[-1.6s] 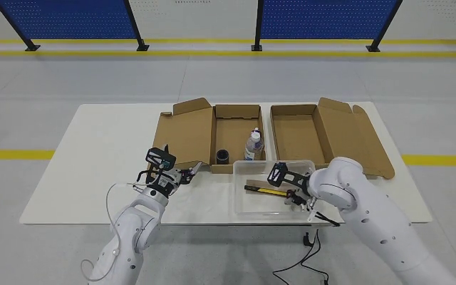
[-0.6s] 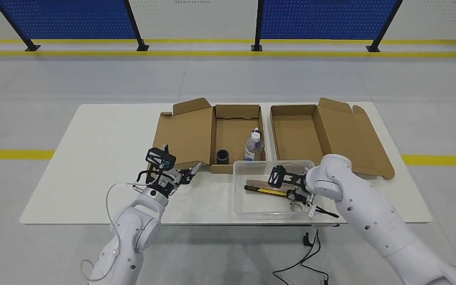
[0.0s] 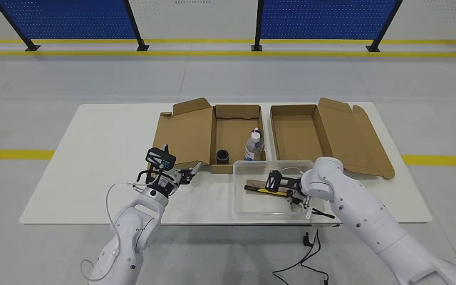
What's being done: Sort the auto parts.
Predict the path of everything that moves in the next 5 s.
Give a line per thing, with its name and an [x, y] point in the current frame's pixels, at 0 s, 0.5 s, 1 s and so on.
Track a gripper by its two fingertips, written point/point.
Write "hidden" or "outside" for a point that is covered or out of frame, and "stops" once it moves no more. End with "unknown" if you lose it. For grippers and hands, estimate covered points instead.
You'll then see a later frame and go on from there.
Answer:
yellow and black hammer: [273, 192] [273, 191] [273, 190] [268, 185] [262, 179] [264, 163] [273, 148] [286, 133] [305, 122] [323, 111] [323, 118]
robot's right gripper: [289, 200]/[293, 184] [288, 201]/[293, 185] [288, 198]/[291, 188] [283, 191]/[286, 181] [275, 187]/[279, 177] [276, 175]/[281, 165] [276, 166]/[283, 158] [281, 154]/[287, 149] [300, 127]/[310, 122] [329, 111]/[339, 110] [316, 133]/[325, 133]

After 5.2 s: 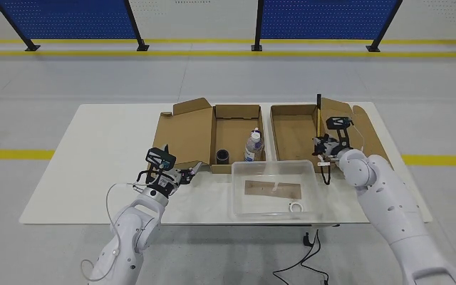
yellow and black hammer: [318, 126] [308, 137] [302, 143] stops
robot's right gripper: [315, 138]/[324, 138] [311, 143]/[323, 143] [305, 136]/[331, 134] [311, 127]/[328, 120] [298, 178]/[308, 161] [294, 193]/[301, 178] [296, 202]/[301, 187] [298, 206]/[303, 191] [295, 209]/[299, 197] [294, 208]/[296, 200] [292, 201]/[292, 200]

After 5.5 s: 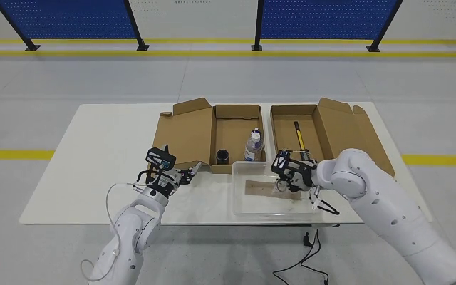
white tape roll: [281, 185] [278, 184] [279, 177] [290, 153] [321, 129] [323, 139] [323, 147] [318, 151] stops
robot's right gripper: [281, 181]/[282, 180] [277, 180]/[278, 180] [279, 171]/[280, 171] [291, 148]/[291, 148] [325, 125]/[326, 125] [332, 137]/[333, 136] [327, 144]/[328, 144] [316, 147]/[326, 143] [311, 122]/[336, 116] [329, 124]/[364, 123] [325, 139]/[362, 139]

